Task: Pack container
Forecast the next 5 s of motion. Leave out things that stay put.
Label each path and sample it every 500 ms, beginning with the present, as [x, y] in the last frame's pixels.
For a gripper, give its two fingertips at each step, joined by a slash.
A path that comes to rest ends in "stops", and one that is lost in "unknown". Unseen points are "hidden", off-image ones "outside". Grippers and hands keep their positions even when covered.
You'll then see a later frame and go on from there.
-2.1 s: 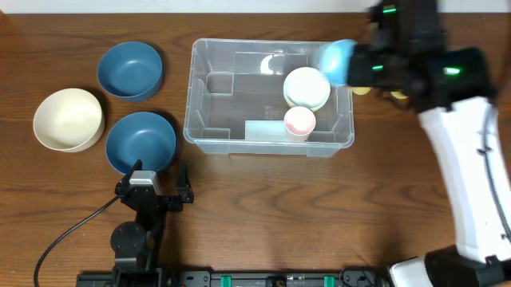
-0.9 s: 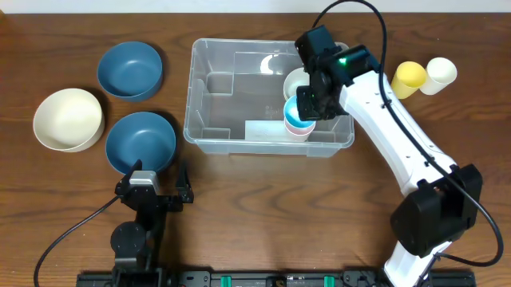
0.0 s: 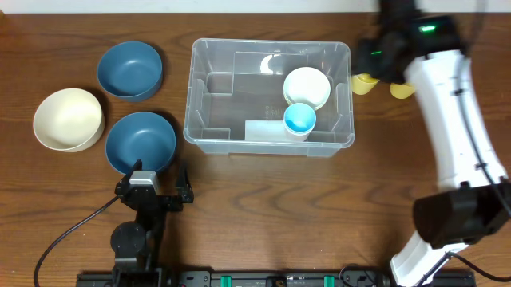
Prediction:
white cup: hidden [438, 76] [438, 76] [436, 78] [427, 74] [413, 66] [400, 57] [299, 84] [298, 108] [299, 118] [299, 118]
robot's right gripper: [358, 66]/[385, 72] [434, 64]/[456, 76] [436, 65]/[457, 77] [443, 82]/[459, 91] [450, 88]/[450, 88] [452, 100]/[452, 100] [432, 64]/[432, 64] [315, 88]/[315, 88] [314, 107]/[314, 107] [307, 114]/[328, 113] [336, 77]/[360, 80]

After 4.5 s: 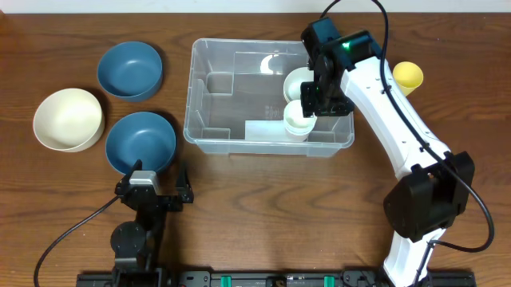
yellow cup: [405, 81] [405, 81] [405, 81] [403, 81] [398, 82] [401, 78] [382, 59] [347, 82] [312, 105] [300, 114] [300, 114]
robot's right gripper: [307, 114]/[328, 113] [336, 77]/[360, 80] [399, 57]/[422, 67] [404, 74]/[424, 83] [404, 91]/[407, 93] [424, 82]/[424, 82] [368, 68]/[369, 68] [320, 93]/[321, 93] [306, 116]/[325, 115] [301, 90]/[331, 89] [361, 60]/[390, 67]

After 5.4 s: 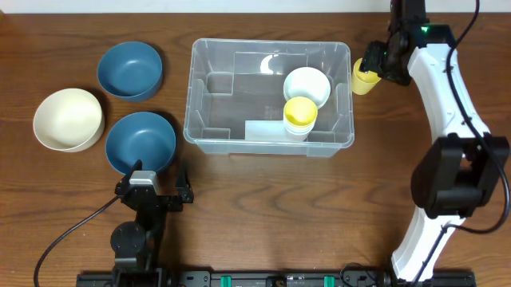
yellow cup: [366, 76] [366, 76] [365, 79] [346, 82] [327, 85] [308, 88] [305, 102] [303, 116] stops
robot's right gripper: [365, 66]/[390, 75] [367, 77]/[388, 85] [379, 83]/[379, 83] [384, 99]/[384, 99] [397, 67]/[397, 67] [324, 92]/[324, 92] [315, 110]/[319, 110] [308, 112]/[321, 112] [311, 98]/[341, 99] [382, 58]/[424, 75] [415, 59]/[456, 80]

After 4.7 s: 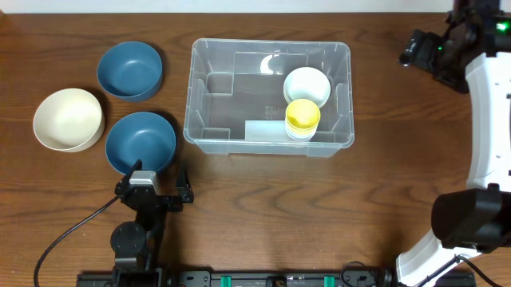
cream bowl: [69, 120] [69, 120] [69, 120] [69, 120] [69, 120] [69, 120] [69, 120] [67, 121] [62, 111] [103, 79] [194, 65]
robot's left gripper: [144, 159]/[185, 162] [143, 159]/[185, 162] [148, 167]/[187, 168] [103, 120]/[144, 108] [56, 115]/[99, 103] [67, 116]/[105, 106] [93, 116]/[116, 109] [103, 112]/[103, 112] [73, 89]/[74, 89] [147, 66]/[148, 66] [237, 82]/[237, 82]

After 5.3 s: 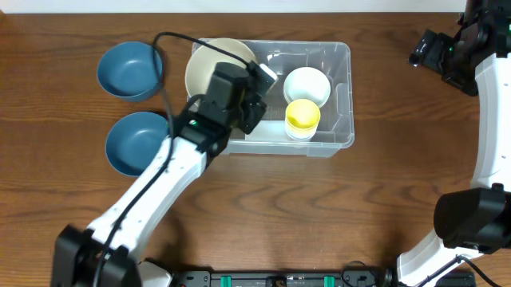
cream bowl: [222, 73] [230, 81] [236, 86] [241, 89] stops
dark blue bowl: [141, 143] [141, 143] [141, 143] [141, 143] [141, 143] [141, 143] [141, 143] [141, 143] [140, 144] [139, 145] [133, 152]
robot's left gripper: [256, 94]/[257, 95] [260, 101]/[260, 102] [263, 106]/[263, 106] [261, 98]/[266, 104] [223, 70]/[257, 93] [141, 124]/[184, 128] [155, 156]/[192, 161] [158, 160]/[194, 164] [149, 161]/[186, 160] [147, 158]/[178, 156] [162, 155]/[163, 155]

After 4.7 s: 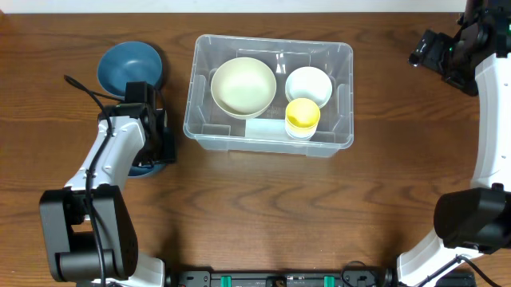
dark blue bowl: [138, 145] [129, 156] [121, 129] [113, 92] [204, 66] [236, 71] [241, 78] [244, 84] stops
robot's left gripper: [153, 158]/[173, 157] [161, 155]/[161, 155] [142, 142]/[143, 142] [161, 102]/[162, 102] [243, 80]/[244, 81] [265, 98]/[266, 99] [261, 91]/[271, 101] [225, 67]/[240, 77] [122, 46]/[142, 49] [143, 67]/[159, 70] [147, 80]/[162, 85]

